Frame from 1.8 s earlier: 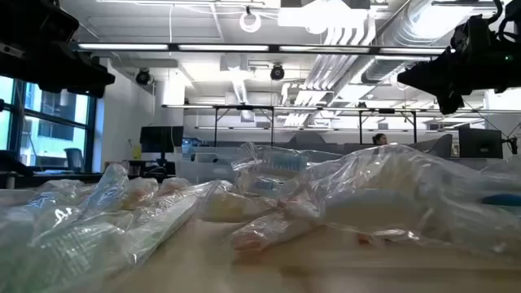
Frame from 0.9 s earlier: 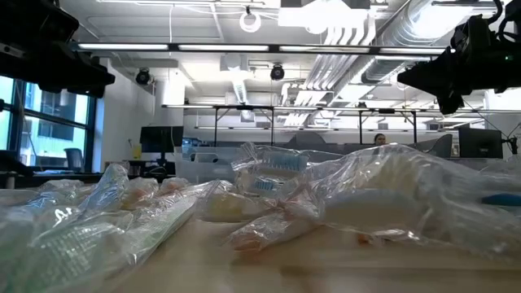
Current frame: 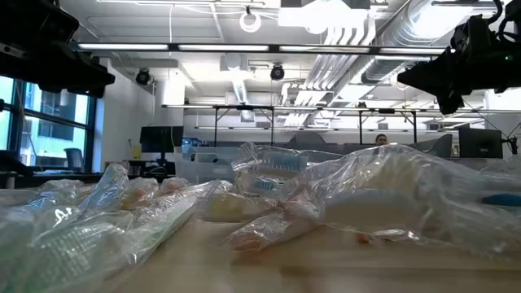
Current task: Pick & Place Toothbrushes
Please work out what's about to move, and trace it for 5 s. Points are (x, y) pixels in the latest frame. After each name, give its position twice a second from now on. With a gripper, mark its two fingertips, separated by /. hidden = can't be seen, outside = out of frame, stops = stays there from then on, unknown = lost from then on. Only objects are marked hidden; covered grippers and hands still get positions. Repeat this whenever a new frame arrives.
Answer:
robot's left gripper: (110, 86)/(109, 86) (110, 86)/(109, 86) (110, 86)/(109, 86) (110, 86)/(109, 86) (110, 86)/(109, 86) (110, 86)/(109, 86) (110, 86)/(109, 86) (112, 78)/(112, 78) (112, 78)/(112, 78) (118, 52)/(118, 52) (119, 46)/(119, 46)

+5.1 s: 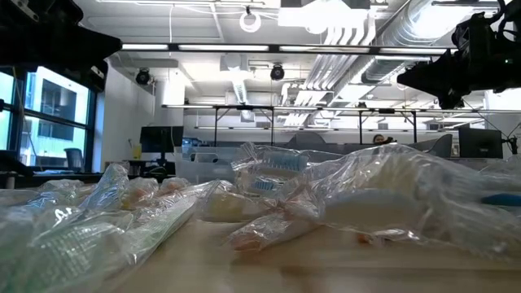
robot's left gripper: (123, 45)/(122, 44) (135, 54)/(135, 54) (154, 58)/(154, 58) (169, 80)/(169, 80) (175, 126)/(175, 126) (175, 137)/(177, 137) (165, 159)/(192, 154) (178, 155)/(207, 147) (167, 186)/(198, 184) (170, 190)/(195, 188) (179, 189)/(187, 188)

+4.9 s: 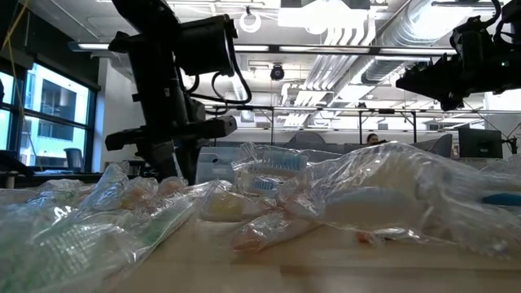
wrapped orange toothbrush: (173, 189) (172, 187) (172, 187) (180, 164) (193, 127) (206, 90) (215, 84) (217, 112) (218, 142) (216, 153) (215, 165)
robot's left gripper: (177, 189)/(189, 188) (182, 188)/(184, 188) (184, 188)/(184, 188) (201, 164)/(201, 164) (233, 96)/(233, 96) (238, 66)/(238, 66) (228, 85)/(228, 85) (228, 104)/(228, 104) (230, 143)/(230, 143) (226, 154)/(226, 154) (225, 154)/(227, 155)

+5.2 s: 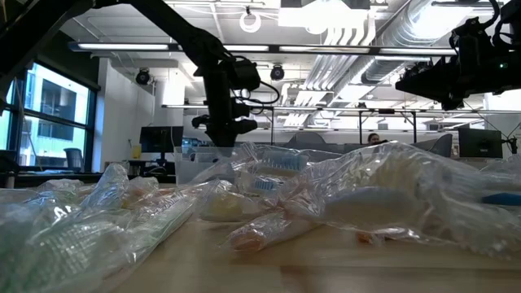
robot's left gripper: (225, 154)/(228, 155) (224, 154)/(227, 155) (220, 155)/(224, 156) (220, 154)/(225, 156) (235, 129)/(235, 129) (226, 99)/(226, 99) (200, 77)/(200, 77) (159, 72)/(159, 72) (97, 99)/(97, 99) (68, 112)/(68, 112) (52, 118)/(72, 120)

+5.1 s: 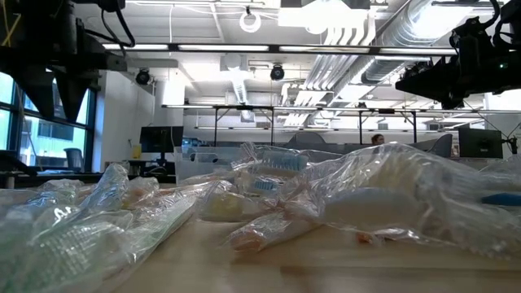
wrapped orange and white toothbrush: (65, 190) (65, 190) (65, 190) (65, 190) (65, 190) (64, 189) (63, 188) (62, 187) (90, 154) (119, 121) (165, 98)
robot's left gripper: (50, 120)/(72, 122) (47, 137)/(69, 139) (41, 173)/(65, 172) (55, 170)/(79, 169) (55, 180)/(78, 180) (59, 189)/(82, 190) (67, 190)/(77, 190) (72, 188)/(74, 188) (94, 143)/(96, 143) (131, 104)/(132, 104) (182, 97)/(183, 97)

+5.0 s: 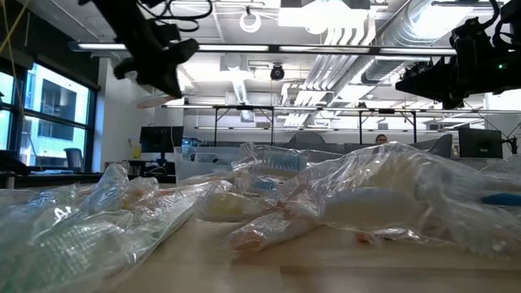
wrapped orange and white toothbrush: (165, 98) (194, 97) (206, 119) (213, 136) (213, 149) (209, 160) (207, 169) (207, 174) stops
robot's left gripper: (182, 97)/(183, 97) (204, 87)/(204, 87) (222, 112)/(222, 111) (226, 134)/(227, 134) (220, 146)/(221, 146) (216, 150)/(218, 149) (213, 151)/(220, 149) (213, 134)/(218, 132) (213, 133)/(217, 129) (225, 123)/(230, 118) (234, 109)/(240, 104)

